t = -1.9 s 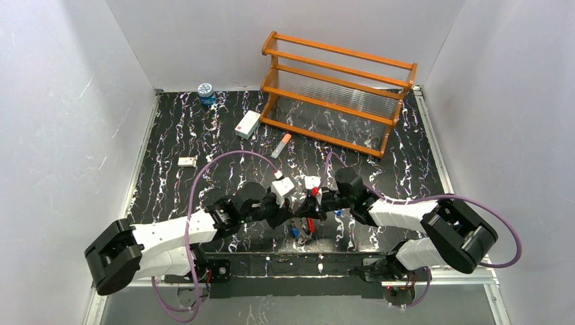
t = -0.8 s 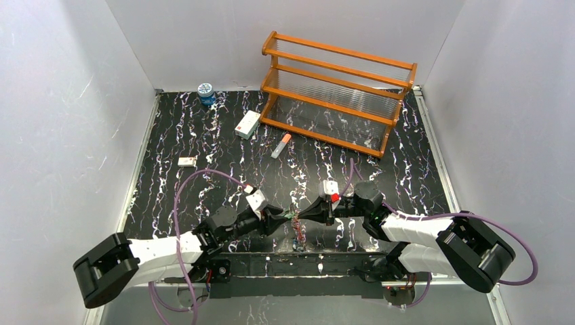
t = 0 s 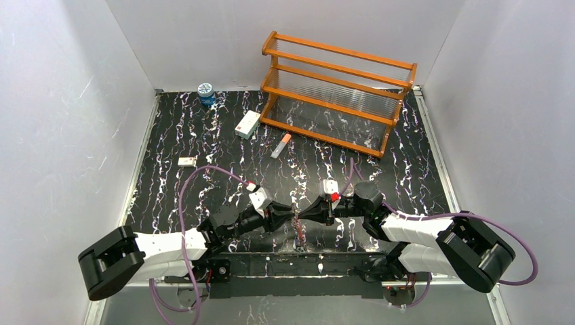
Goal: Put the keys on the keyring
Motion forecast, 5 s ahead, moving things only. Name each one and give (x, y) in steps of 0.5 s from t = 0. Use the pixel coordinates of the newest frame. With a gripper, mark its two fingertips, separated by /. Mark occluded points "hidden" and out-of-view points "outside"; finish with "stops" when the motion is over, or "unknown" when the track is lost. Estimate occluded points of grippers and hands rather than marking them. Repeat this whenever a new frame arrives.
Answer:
robot's right gripper: (297, 215)/(297, 215) (297, 213)/(297, 213) (295, 211)/(295, 211) (295, 213)/(295, 213) (296, 213)/(296, 213) (297, 215)/(296, 206) (299, 213)/(299, 202) (293, 214)/(292, 207) (293, 216)/(292, 212) stops

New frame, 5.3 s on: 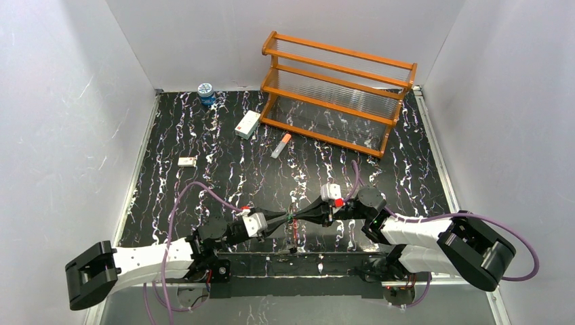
green-tagged key: (289, 217) (290, 215) (291, 212) (290, 212) (287, 217) (284, 221) (281, 218) (278, 209) stops
robot's right gripper: (293, 215)/(293, 215) (293, 216)/(293, 216) (293, 217)/(293, 217) (295, 226)/(295, 198) (289, 200)/(298, 176) (306, 173)/(326, 169) (323, 189)/(340, 186) (326, 202)/(335, 199) (325, 203)/(331, 200) (328, 202)/(328, 202) (321, 198)/(321, 198)

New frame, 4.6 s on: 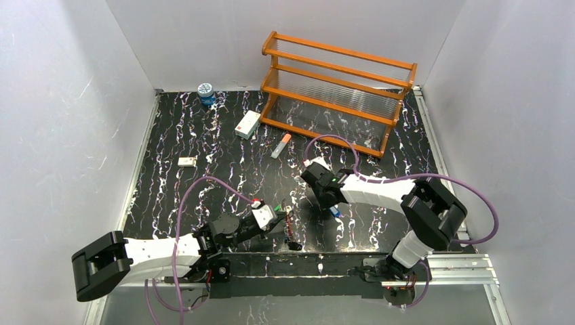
blue-tagged key: (334, 211) (321, 204) (308, 200) (301, 208) (296, 218) (294, 220) (293, 217) (293, 214) (293, 214) (294, 216) (295, 218)
robot's right gripper: (328, 202)/(328, 202) (317, 195)/(317, 195) (307, 190)/(307, 190) (299, 205)/(299, 205) (296, 214)/(296, 214) (294, 217)/(294, 217) (292, 212)/(292, 212) (292, 208)/(292, 208) (293, 208)/(294, 204) (294, 207)/(299, 193) (298, 214)/(299, 202)

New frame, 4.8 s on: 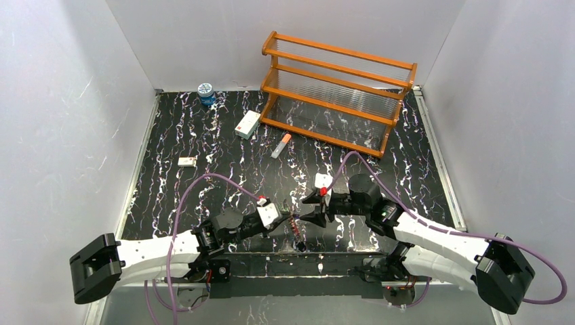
robot's right gripper: (299, 217)/(301, 202) (295, 216)/(295, 206) (294, 216)/(294, 215) (297, 215)/(297, 215) (295, 214)/(295, 214) (294, 217)/(294, 217) stops

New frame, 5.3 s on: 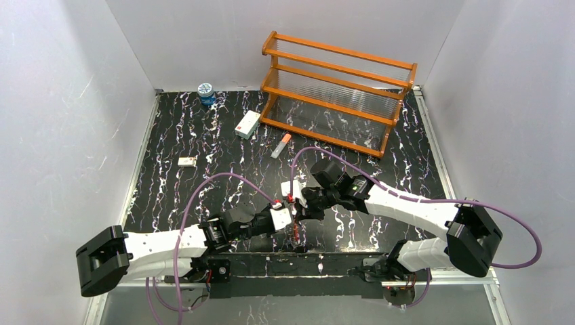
green-tagged key: hidden hidden (283, 209) (283, 216) (282, 223) stops
robot's right gripper: (295, 219)/(295, 219) (293, 218)/(293, 214) (294, 219)/(294, 208) (290, 211)/(290, 204) (292, 217)/(291, 209) stops

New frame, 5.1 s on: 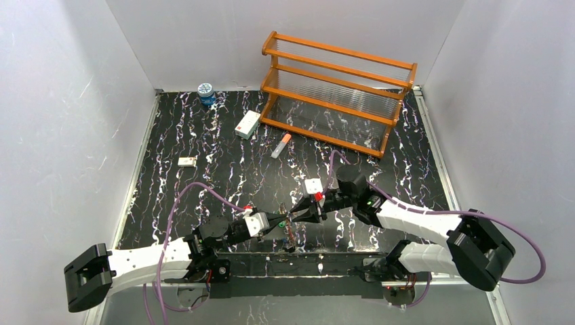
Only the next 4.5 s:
green-tagged key: (282, 224) (283, 221) (286, 213) (286, 215) hidden hidden (282, 214) (282, 208) stops
robot's right gripper: (291, 220)/(290, 212) (288, 216)/(288, 216) (290, 209)/(290, 209) (288, 215)/(288, 215) (285, 218)/(285, 218) (285, 218)/(284, 215) (290, 210)/(290, 197) (291, 212)/(289, 203) (288, 209)/(288, 209) (289, 210)/(289, 210)

